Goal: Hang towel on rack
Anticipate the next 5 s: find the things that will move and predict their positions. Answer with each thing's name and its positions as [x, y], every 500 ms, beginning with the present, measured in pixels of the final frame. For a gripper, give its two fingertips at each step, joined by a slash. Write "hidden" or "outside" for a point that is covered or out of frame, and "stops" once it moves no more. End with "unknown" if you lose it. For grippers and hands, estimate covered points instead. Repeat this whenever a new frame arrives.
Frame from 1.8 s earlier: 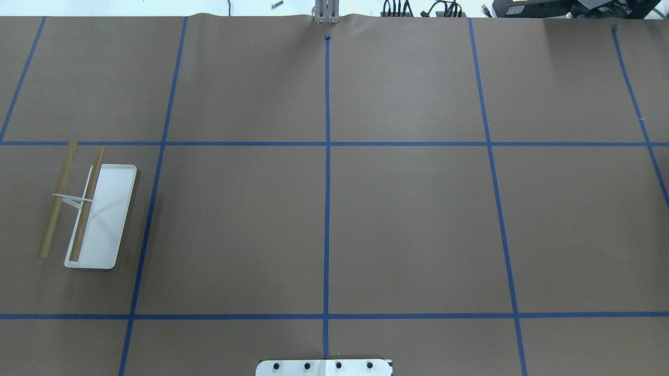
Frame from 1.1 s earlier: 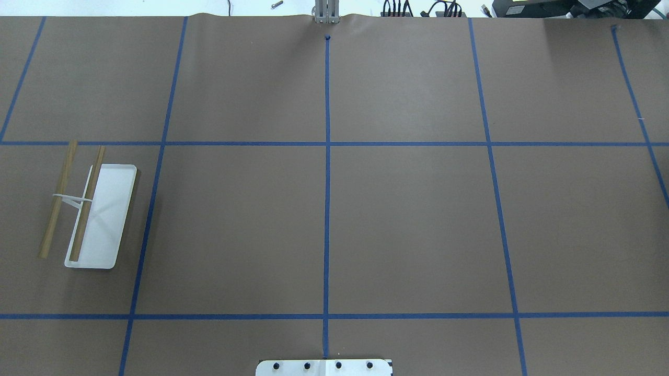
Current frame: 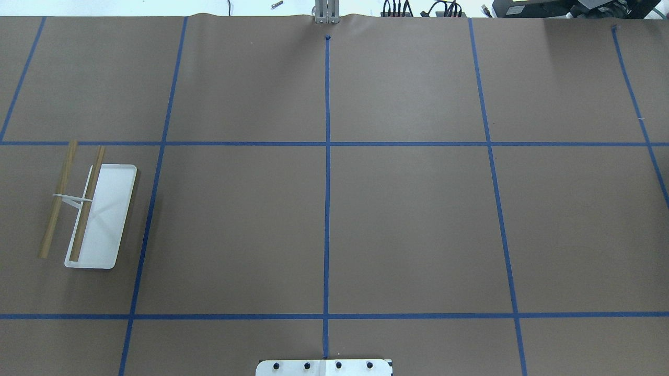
blue towel: hidden hidden [651, 128] [586, 100] [517, 89] [463, 89] [420, 93] [381, 96] [372, 94] [364, 93] [360, 89]
robot's left gripper: outside outside outside outside [19, 48]/[59, 33] [113, 61]/[149, 35] [177, 74]/[208, 36] [230, 91]/[258, 50] [267, 105]/[294, 63] [291, 109]/[316, 64] [311, 117]/[331, 71]
robot's right gripper: outside outside outside [623, 63]/[623, 63] [546, 54]/[546, 55] [497, 46]/[498, 46] [452, 35]/[452, 36] [383, 56]/[383, 57] [361, 58]/[361, 59] [359, 51]/[360, 52] [361, 41]/[362, 42]

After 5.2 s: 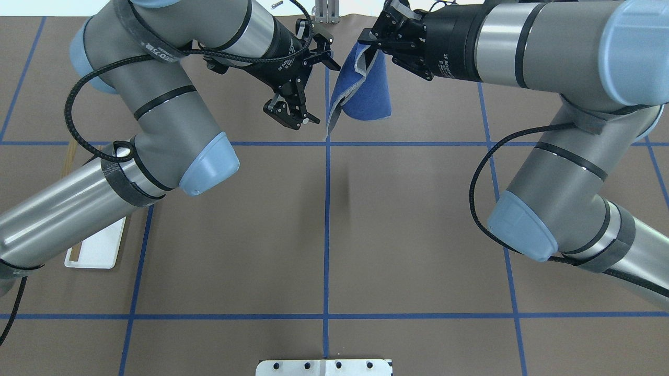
blue towel: [362, 87] [365, 84] [362, 87] [359, 91] [356, 93] [343, 89] [315, 74] [284, 69] [255, 72] [217, 75] [175, 89]
robot's left gripper: [315, 118]/[334, 70] [322, 116]/[339, 68] [326, 116]/[341, 66] [330, 118]/[344, 69] [337, 104]/[342, 81] [335, 88]/[336, 87] [310, 63]/[311, 62] [269, 63]/[270, 62] [245, 65]/[246, 64] [210, 49]/[210, 48] [172, 43]/[173, 42]
robot's right gripper: [362, 38]/[363, 39] [363, 35]/[364, 35] [358, 38]/[359, 38] [349, 42]/[350, 43] [349, 43]/[350, 43] [353, 46]/[358, 53] [379, 68]/[409, 90] [425, 60]/[462, 70] [451, 39]/[489, 50] [477, 22]/[513, 34] [504, 12]/[541, 22]

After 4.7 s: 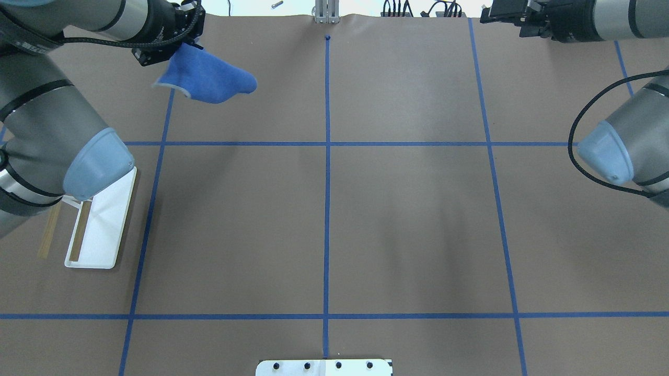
blue towel: [204, 76] [162, 94] [121, 114] [91, 151] [61, 188] [53, 195] [51, 188] [63, 186] [84, 188] stops
robot's left gripper: [197, 46]/[198, 45] [159, 47]/[160, 47] [114, 83]/[116, 83] [87, 123]/[88, 123] [66, 161]/[67, 161] [42, 173]/[43, 174] [21, 155]/[22, 155] [22, 153]/[23, 153] [7, 146]/[35, 158] outside/[7, 145] outside
robot's right gripper: [483, 18]/[519, 31] [521, 10]/[557, 18] [573, 23]/[607, 25] [630, 58]/[665, 57] [650, 96]/outside [666, 111]/outside [668, 114]/outside outside outside outside outside

